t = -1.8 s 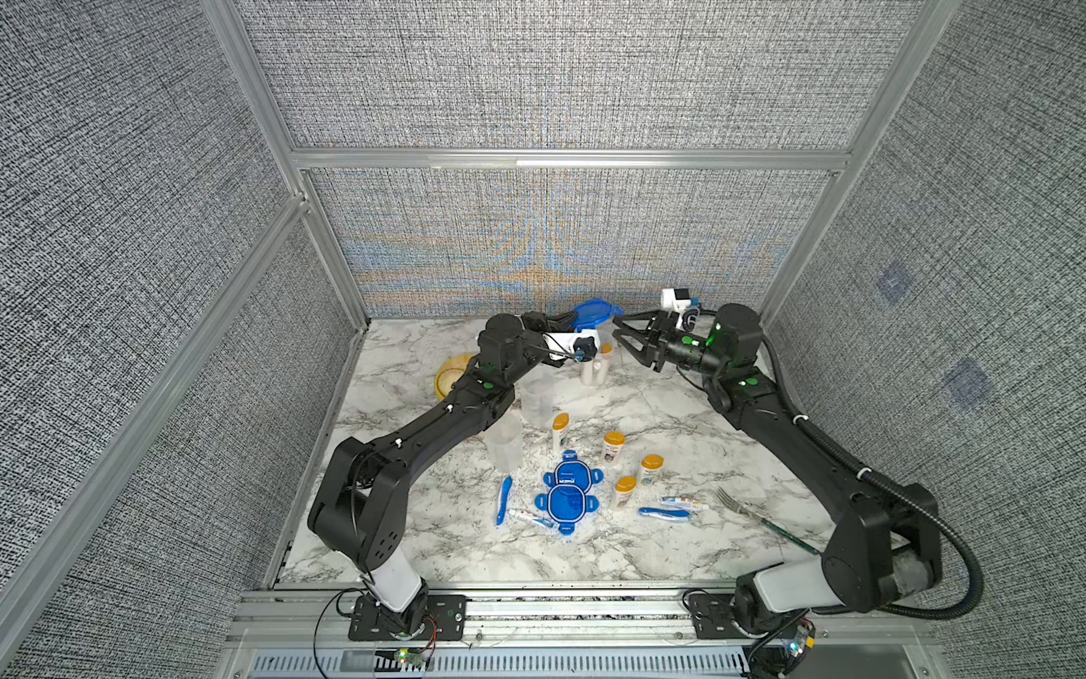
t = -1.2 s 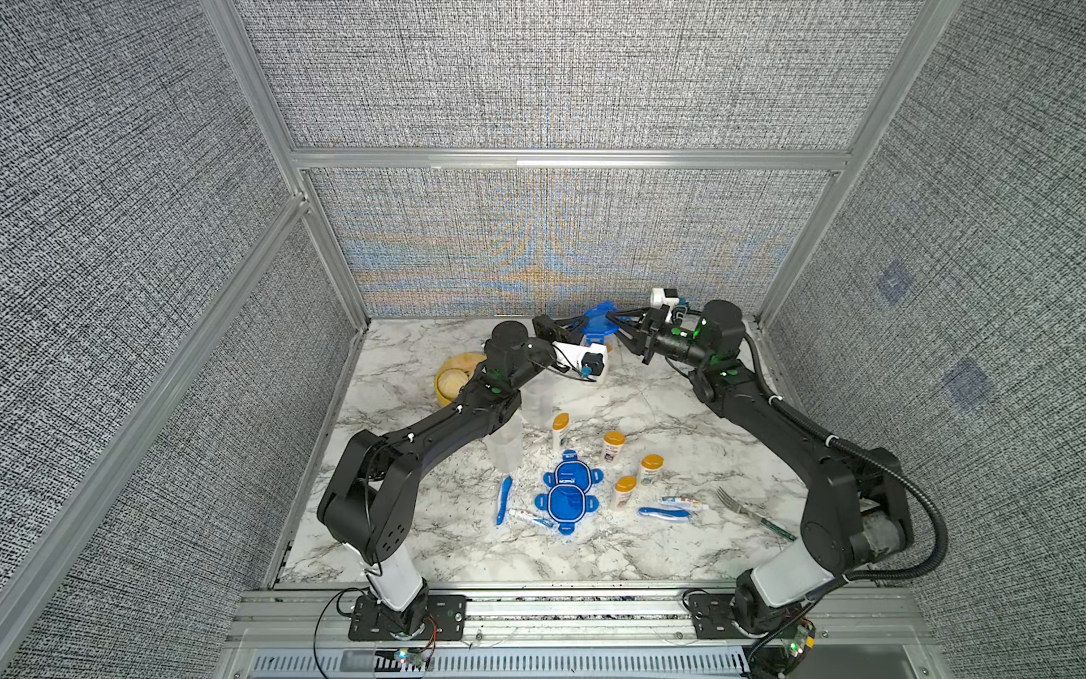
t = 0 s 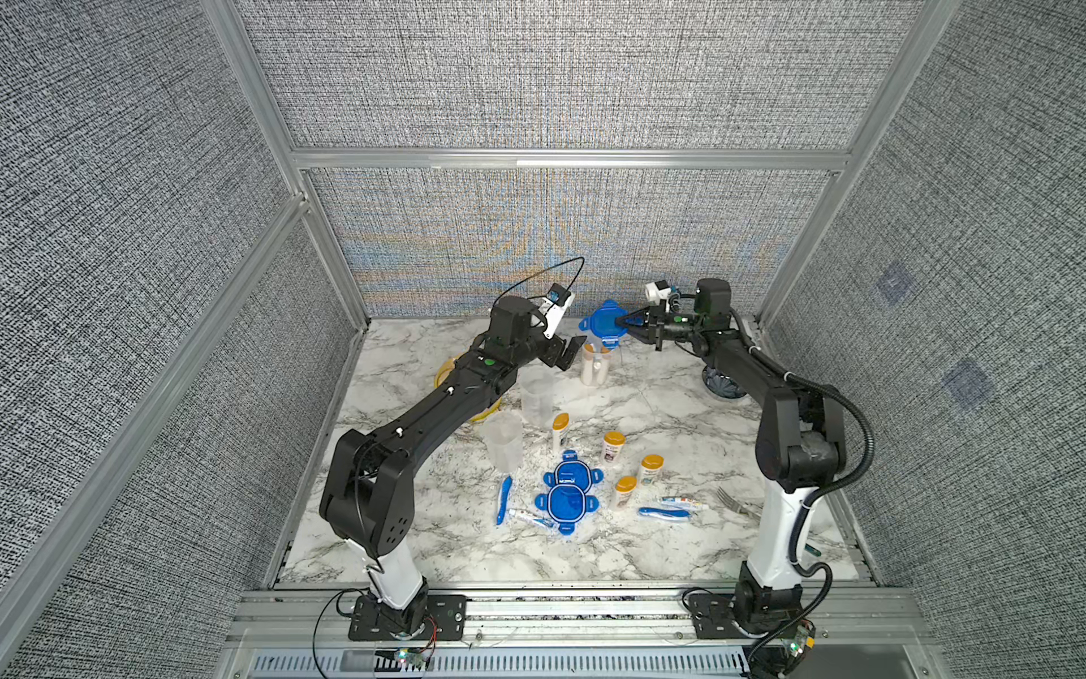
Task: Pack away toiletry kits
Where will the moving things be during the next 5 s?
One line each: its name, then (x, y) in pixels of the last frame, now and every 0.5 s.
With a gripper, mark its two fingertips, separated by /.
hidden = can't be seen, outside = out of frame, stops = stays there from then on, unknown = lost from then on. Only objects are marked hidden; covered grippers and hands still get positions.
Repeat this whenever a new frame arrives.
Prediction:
robot's right gripper: (616, 320)/(616, 322) (608, 327)/(608, 329) (605, 332)/(605, 334) (605, 333)/(605, 335) (604, 335)/(604, 336) (603, 337)/(604, 339) (603, 337)/(604, 339) (609, 331)/(610, 337) (629, 332)/(633, 340) (633, 327)/(650, 332) (620, 339)/(634, 320)

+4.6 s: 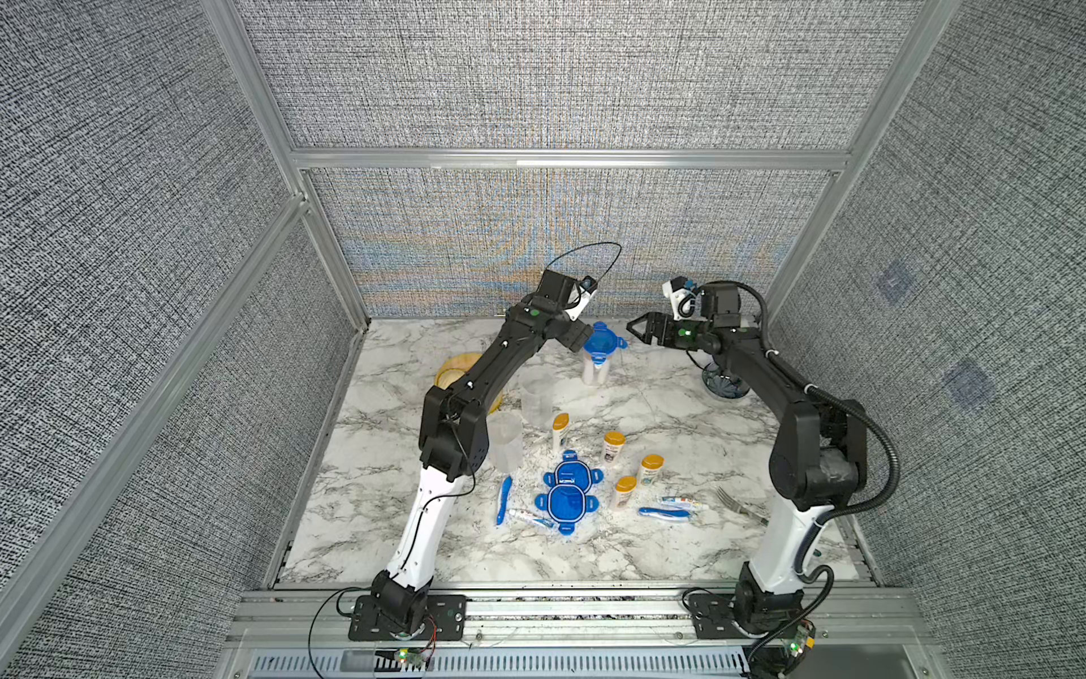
robot's right gripper: (629, 326)/(652, 330) (619, 341)/(631, 320) (596, 351)/(602, 323) (596, 357)/(599, 328) (594, 358)/(597, 328) (606, 347)/(615, 321) (599, 343)/(613, 323) (596, 351)/(610, 327) (596, 356)/(607, 331) (598, 364)/(607, 342) (603, 362)/(615, 339)

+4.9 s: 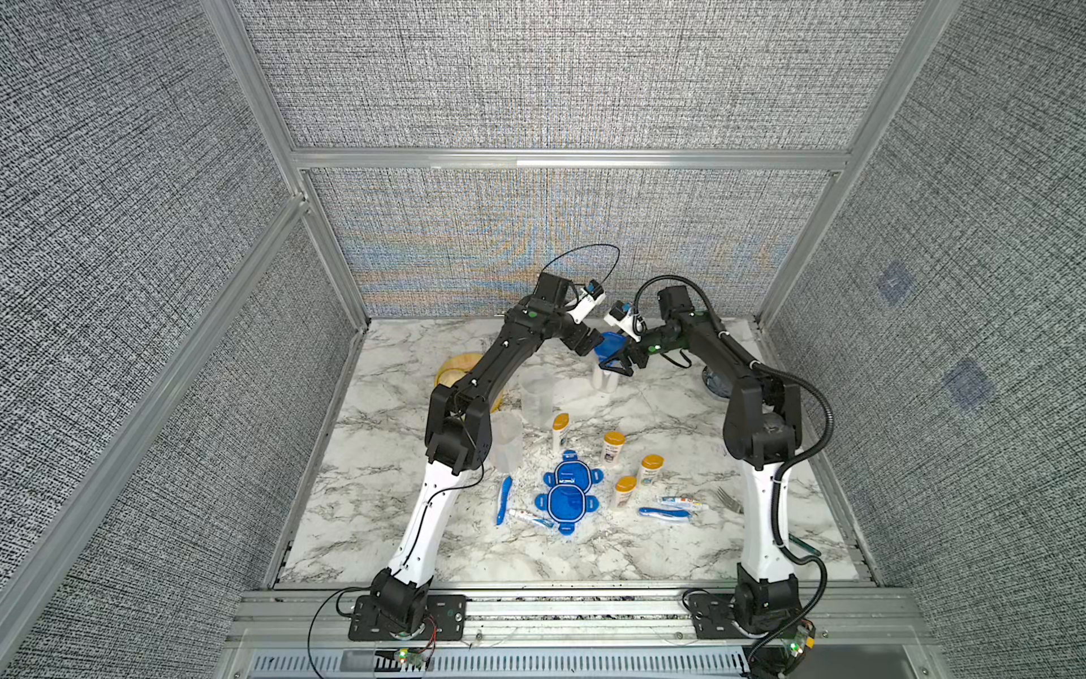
robot's left gripper: (577, 316)/(601, 339) (577, 316)/(601, 339) (576, 305)/(604, 329) (586, 322)/(620, 339) (593, 335)/(627, 354) (598, 334)/(633, 350) (598, 340)/(632, 358) (600, 342)/(629, 358) (593, 344)/(625, 366) (555, 342)/(588, 364) (522, 389)/(556, 408)
robot's right gripper: (601, 365)/(612, 341) (626, 353)/(644, 336) (639, 338)/(664, 343) (650, 342)/(673, 358) (649, 343)/(671, 360) (650, 343)/(671, 361) (648, 344)/(670, 362) (648, 346)/(669, 364) (648, 345)/(670, 362) (645, 354)/(664, 361) (631, 424)/(644, 418)

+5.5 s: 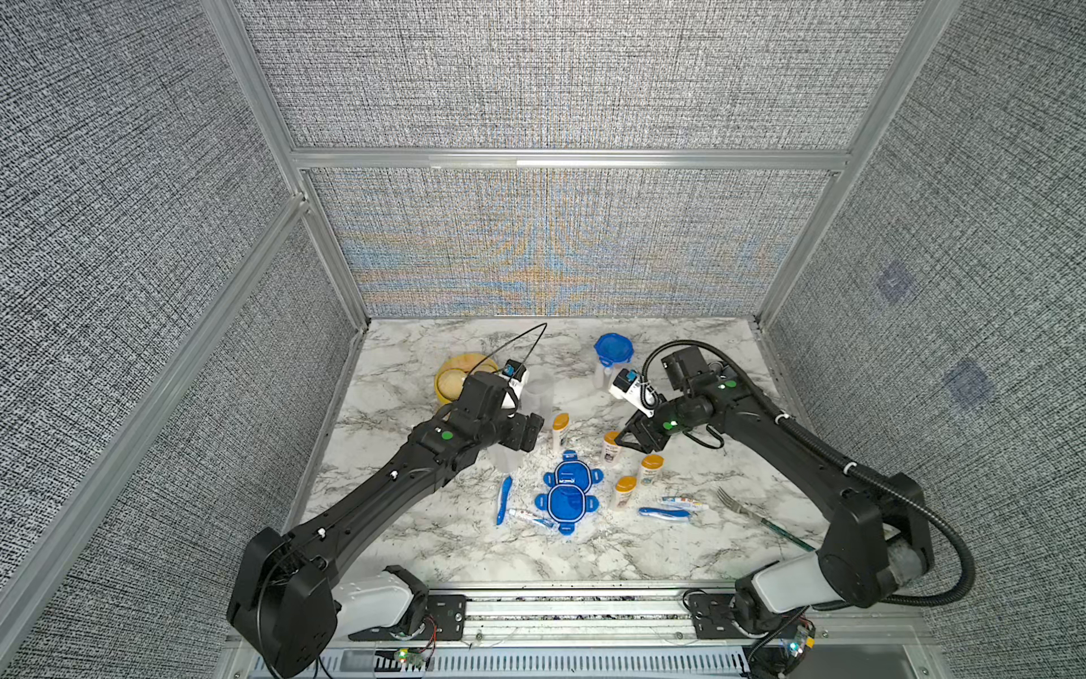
white bottle with orange cap: (613, 446) (609, 432) (603, 408) (597, 383) (567, 369) (541, 370) (534, 390) (531, 399) stops
robot's left gripper: (506, 407)/(542, 422) (513, 415)/(547, 431) (497, 405)/(533, 417) (485, 392)/(523, 402) (472, 391)/(511, 398) (470, 395)/(508, 403) (473, 400)/(510, 408) stops
robot's right gripper: (616, 442)/(627, 428) (613, 449)/(623, 432) (611, 443)/(615, 434) (614, 391)/(619, 383) (554, 343)/(559, 337) (547, 358)/(552, 353) (534, 379)/(540, 374) (529, 387)/(536, 382) (528, 378)/(541, 366) (558, 418)/(581, 394) (551, 426)/(570, 409)

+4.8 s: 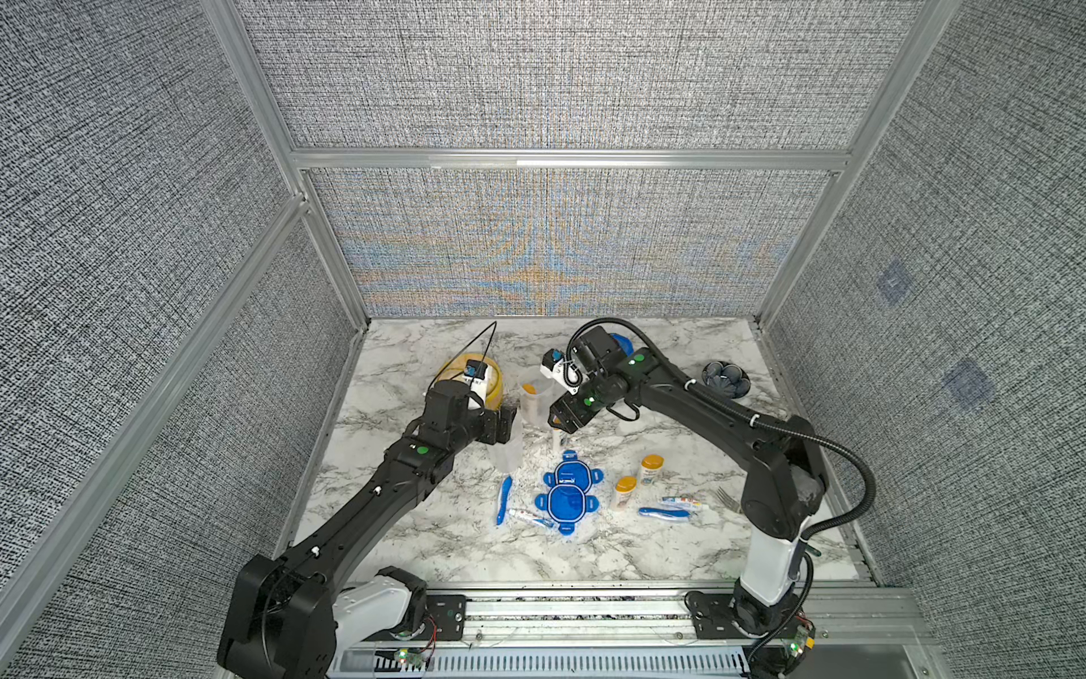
white bottle with orange cap: (558, 431) (558, 431) (557, 427) (551, 407) (545, 386) (540, 373) (541, 385) (542, 389) (543, 394) (543, 397) hidden
robot's left gripper: (478, 401)/(514, 409) (479, 401)/(515, 409) (478, 401)/(514, 409) (478, 401)/(514, 409) (478, 400)/(514, 408) (475, 398)/(512, 407) (477, 397)/(513, 406) (479, 395)/(515, 404) (483, 395)/(519, 404) (558, 398)/(580, 426) (592, 412)/(608, 443)
robot's right gripper: (551, 423)/(573, 403) (551, 427)/(567, 413) (554, 426)/(566, 417) (560, 412)/(572, 402) (547, 359)/(559, 348) (541, 362)/(553, 351) (535, 378)/(547, 368) (528, 387)/(543, 373) (544, 380)/(560, 365) (651, 423)/(670, 414) (674, 446)/(694, 442)

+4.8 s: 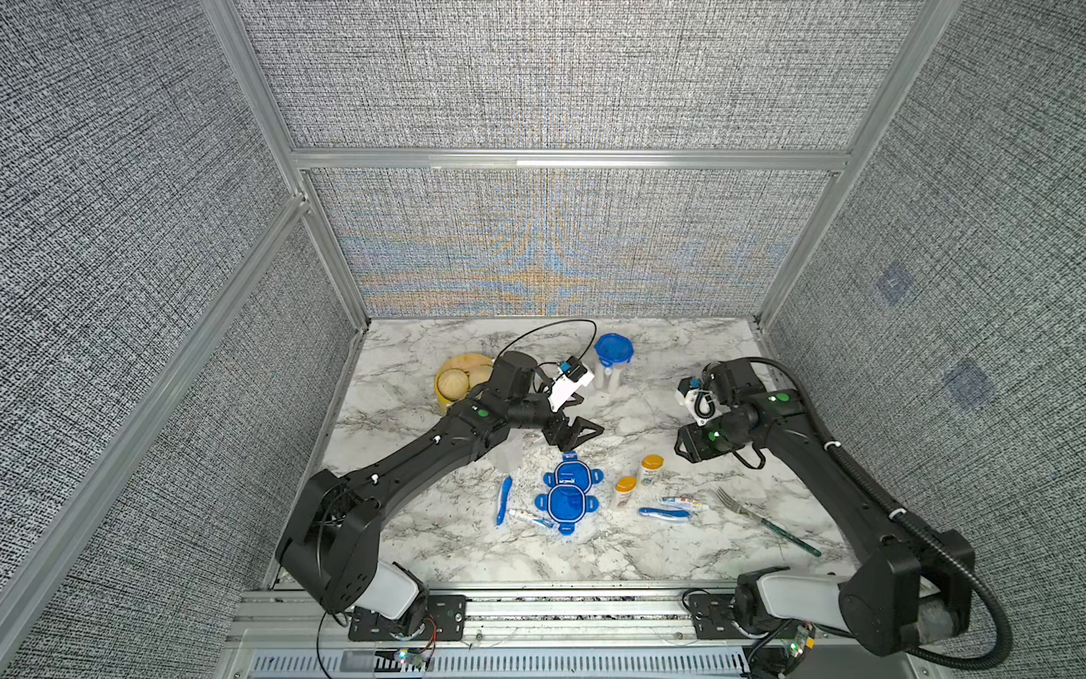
robot's left gripper: (583, 401)/(601, 429) (598, 441)/(609, 478) (583, 447)/(595, 485) (555, 445)/(575, 481) stops
robot's right gripper: (677, 451)/(696, 445) (666, 449)/(683, 445) (656, 422)/(671, 412) (684, 526)/(687, 495) (678, 532)/(678, 507) (670, 528)/(670, 507) (669, 529)/(668, 511) (674, 527)/(673, 510) (673, 528)/(671, 514) (672, 530)/(669, 515) (672, 534)/(670, 523)

